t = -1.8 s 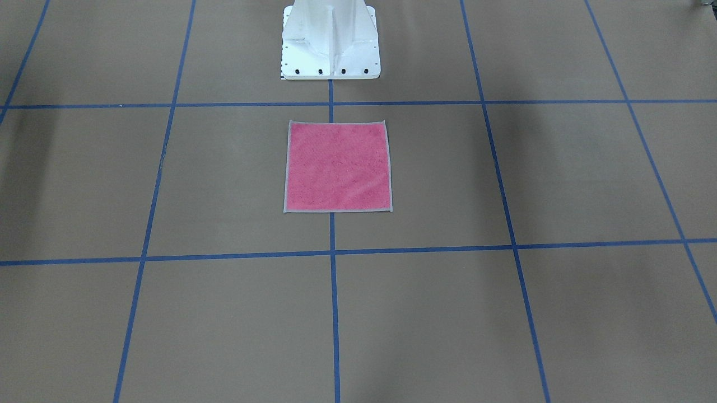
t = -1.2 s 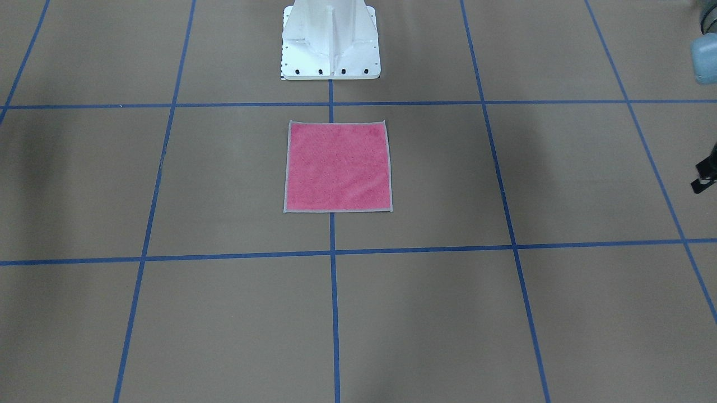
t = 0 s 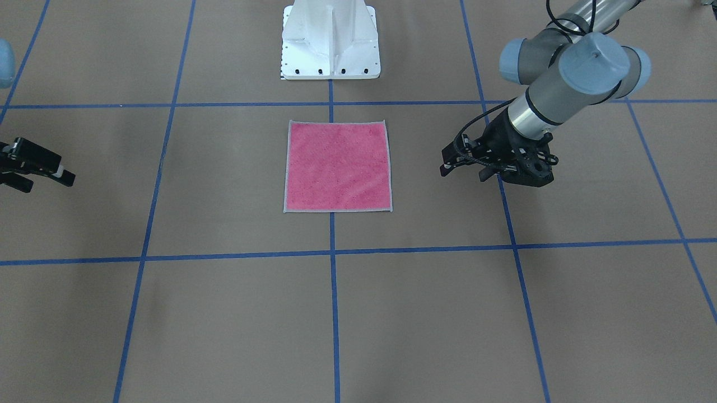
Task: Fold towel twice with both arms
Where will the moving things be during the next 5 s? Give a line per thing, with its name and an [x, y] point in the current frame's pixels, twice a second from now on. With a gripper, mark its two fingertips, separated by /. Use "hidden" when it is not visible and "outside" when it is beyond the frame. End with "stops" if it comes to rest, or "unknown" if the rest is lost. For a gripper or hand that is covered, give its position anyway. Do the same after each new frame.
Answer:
robot's left gripper: [464, 175]/[429, 172] [414, 152]/[383, 151] [400, 137]/[370, 136] [394, 130]/[366, 130] [389, 132]/[367, 132] [382, 131]/[373, 131] stops
robot's right gripper: [83, 183]/[44, 188] [148, 179]/[117, 182] [192, 156]/[162, 161] [227, 136]/[197, 143] [235, 130]/[206, 138] [239, 127]/[210, 135] [241, 125]/[212, 133] [246, 120]/[217, 128] [258, 116]/[229, 124] [287, 115]/[258, 120] [301, 121]/[272, 125]

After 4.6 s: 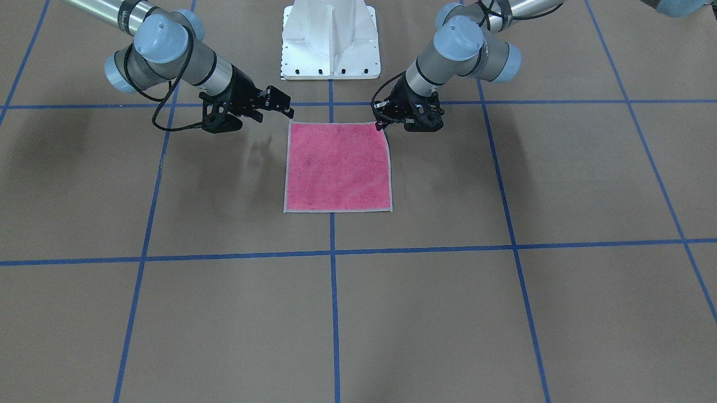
robot's right gripper: [291, 116]/[263, 120] [303, 123]/[274, 126] [311, 127]/[282, 129] [313, 128]/[289, 129] [308, 128]/[295, 129] [311, 125]/[292, 126] [310, 126]/[286, 128] [309, 128]/[287, 129] [300, 129]/[299, 130] stops

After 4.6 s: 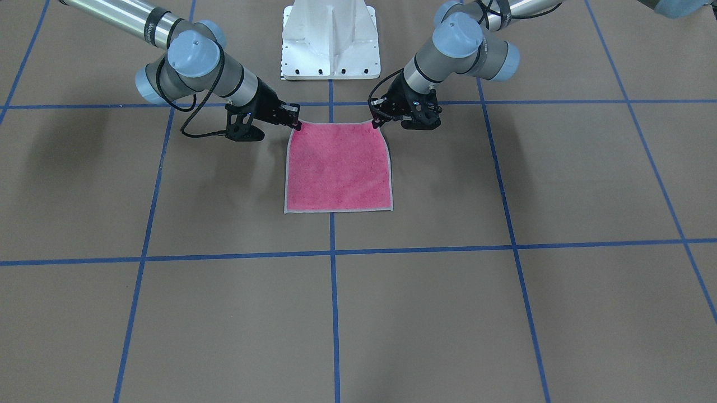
pink and grey towel: [338, 168] [338, 174] [338, 180] [339, 184] [339, 188] stops
robot's left gripper: [368, 126]/[367, 126] [370, 137]/[370, 137] [371, 154]/[371, 154] [379, 169]/[379, 169] [385, 176]/[385, 176] [385, 178]/[385, 178] [385, 178]/[385, 178] [386, 179]/[386, 179] [386, 183]/[385, 183] stops
robot's right gripper: [302, 127]/[301, 127] [297, 136]/[297, 136] [289, 154]/[289, 154] [293, 169]/[292, 169] [291, 176]/[291, 176] [289, 182]/[289, 182] [296, 186]/[296, 186] [296, 188]/[296, 188] stops

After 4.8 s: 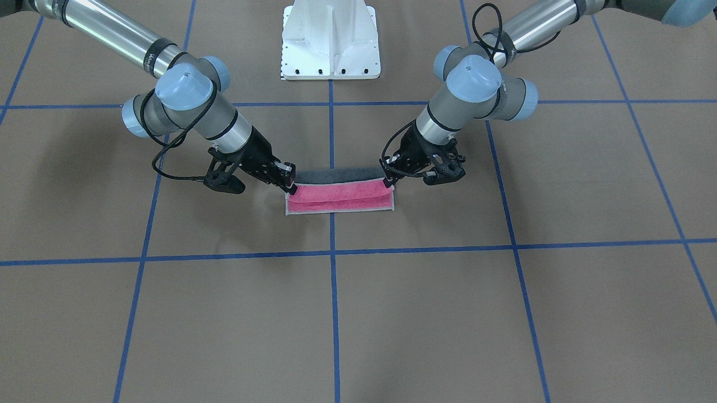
robot's left gripper: [386, 186]/[385, 186] [387, 187]/[386, 187] [398, 184]/[377, 187] [402, 180]/[371, 184] [394, 179]/[364, 183] [387, 183]/[357, 188] [376, 187]/[345, 192] [363, 191]/[332, 197] [350, 195]/[318, 200] [341, 202]/[307, 207] [335, 208]/[301, 213]
robot's right gripper: [296, 192]/[293, 192] [297, 195]/[295, 195] [303, 198]/[285, 195] [306, 198]/[277, 195] [297, 207]/[269, 202] [282, 217]/[254, 210] [268, 225]/[241, 217] [257, 231]/[230, 222] [246, 236]/[219, 226] [241, 238]/[214, 228] [238, 239]/[211, 229]

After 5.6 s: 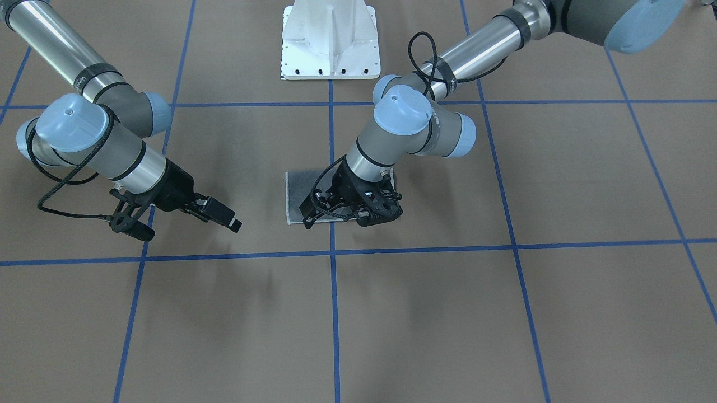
pink and grey towel: [341, 195] [341, 195] [341, 195] [341, 195] [341, 195] [339, 195] [337, 194] [334, 194] [333, 179] [333, 156] [333, 133]
robot's left gripper: [341, 221]/[307, 227] [357, 235]/[322, 243] [369, 240]/[334, 249] [383, 243]/[349, 253] [390, 243]/[357, 253] [392, 244]/[359, 254] [393, 244]/[360, 254] [394, 244]/[360, 254] [393, 244]/[360, 254] [394, 245]/[361, 255] [400, 249]/[366, 259]
robot's right gripper: [239, 229]/[211, 220] [249, 208]/[221, 200] [273, 201]/[243, 192] [307, 197]/[275, 187] [309, 191]/[277, 181] [309, 189]/[279, 181] [299, 187]/[287, 183] [287, 179]/[286, 179] [271, 174]/[271, 174] [287, 127]/[286, 127] [329, 81]/[327, 80]

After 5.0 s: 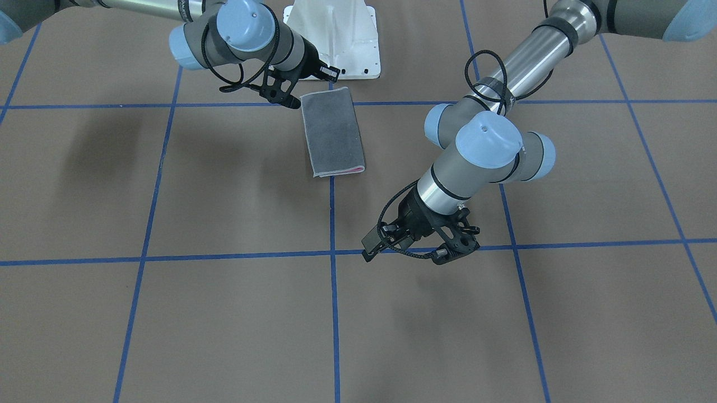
pink and grey towel: [333, 132] [333, 132] [333, 132] [333, 132] [333, 132] [333, 132] [332, 132] [331, 131] [331, 130] [325, 145] [320, 159]
robot's left gripper: [400, 249]/[366, 259] [401, 247]/[368, 257] [402, 221]/[369, 227] [380, 188]/[347, 183] [368, 177]/[337, 170] [366, 175]/[336, 167] [368, 175]/[340, 168] [357, 171]/[347, 169] [346, 166]/[345, 166] [332, 170]/[331, 170] [324, 200]/[323, 200]
robot's right gripper: [330, 80]/[328, 79] [342, 88]/[315, 77] [318, 118]/[287, 104] [280, 148]/[250, 134] [268, 157]/[238, 143] [268, 157]/[237, 144] [267, 159]/[236, 145] [265, 160]/[235, 146] [262, 162]/[232, 147] [257, 163]/[228, 148] [254, 163]/[225, 149]

